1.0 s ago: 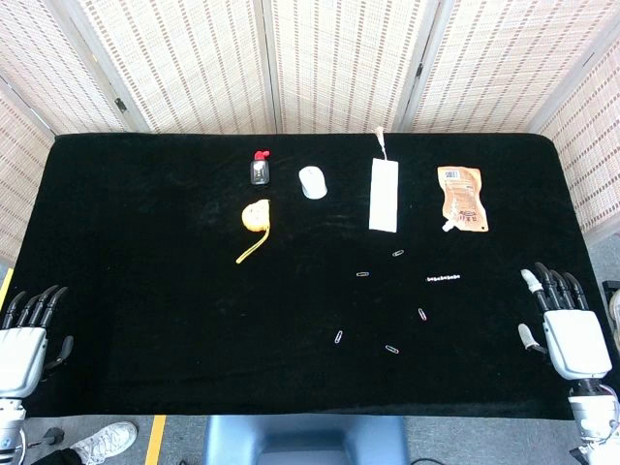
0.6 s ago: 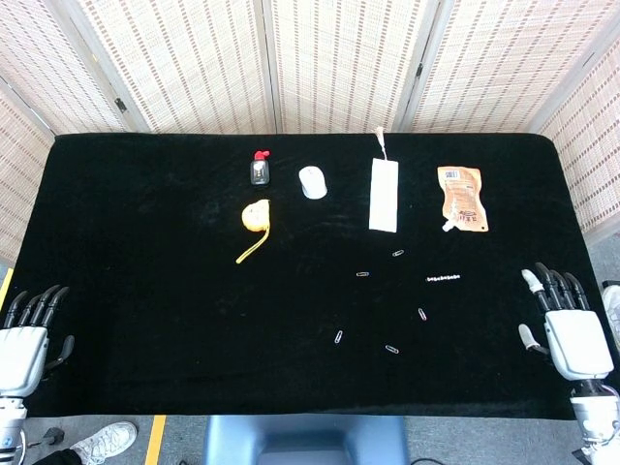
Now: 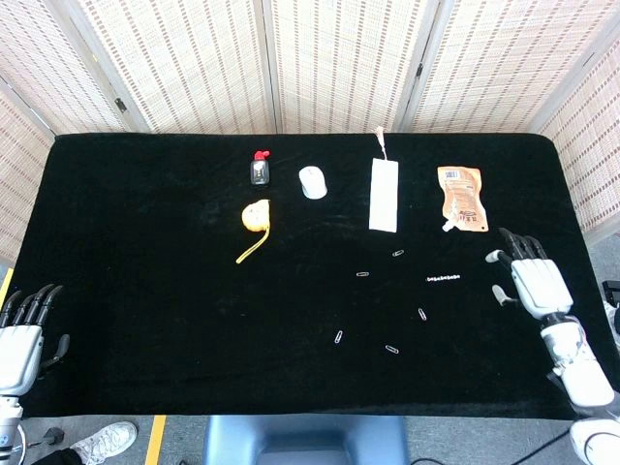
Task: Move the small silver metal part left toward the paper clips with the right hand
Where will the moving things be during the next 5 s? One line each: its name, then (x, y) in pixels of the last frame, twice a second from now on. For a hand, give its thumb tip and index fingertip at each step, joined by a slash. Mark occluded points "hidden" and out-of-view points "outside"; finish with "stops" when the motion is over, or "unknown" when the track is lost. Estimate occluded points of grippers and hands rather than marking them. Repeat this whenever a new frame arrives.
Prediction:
silver beaded metal rod: (443, 278) (443, 278) (443, 278) (443, 278) (443, 278) (444, 276) (442, 273) (440, 266) (435, 261) (418, 253) (410, 253)
left robot hand: (66, 336)/(62, 287) (67, 336)/(61, 286) (65, 337)/(56, 285) (71, 350)/(55, 286) (70, 350)/(52, 287) (66, 348)/(46, 286) (66, 349)/(45, 287) (66, 349)/(46, 287) (66, 349)/(47, 287) (65, 349)/(45, 287) (62, 349)/(41, 287)
right robot hand: (495, 287)/(487, 259) (478, 286)/(472, 263) (466, 282)/(462, 267) (456, 282)/(452, 270) (453, 281)/(451, 272) (452, 280)/(451, 273) (451, 277)/(450, 271) (449, 271)/(448, 265) (444, 266)/(443, 261) (427, 259)/(426, 253) (418, 259)/(416, 253)

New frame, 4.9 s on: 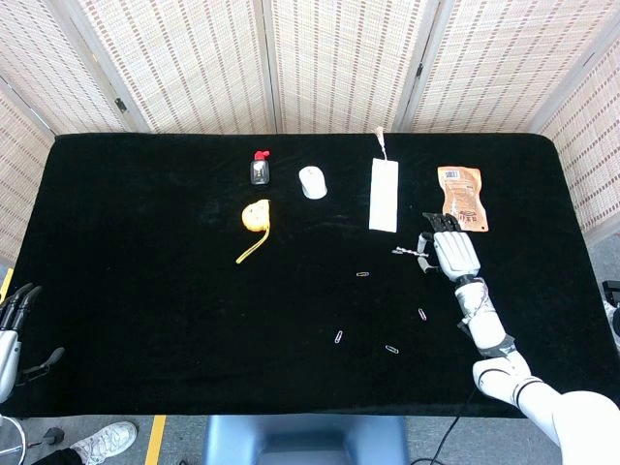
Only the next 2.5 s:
silver beaded metal rod: (413, 252) (397, 258) (377, 268) (374, 272) (396, 264) (445, 264)
silver paper clip: (397, 252) (382, 257) (362, 269) (360, 271) (382, 261) (431, 258)
silver paper clip: (362, 274) (362, 274) (362, 274) (362, 273) (383, 262) (432, 260)
left robot hand: (62, 349)/(41, 287) (63, 348)/(42, 286) (53, 351)/(28, 290) (53, 351)/(27, 290) (54, 351)/(29, 290) (61, 350)/(39, 289)
right robot hand: (420, 258)/(419, 252) (406, 264)/(404, 258) (385, 274)/(383, 267) (382, 278)/(380, 271) (402, 271)/(401, 264) (450, 273)/(449, 266)

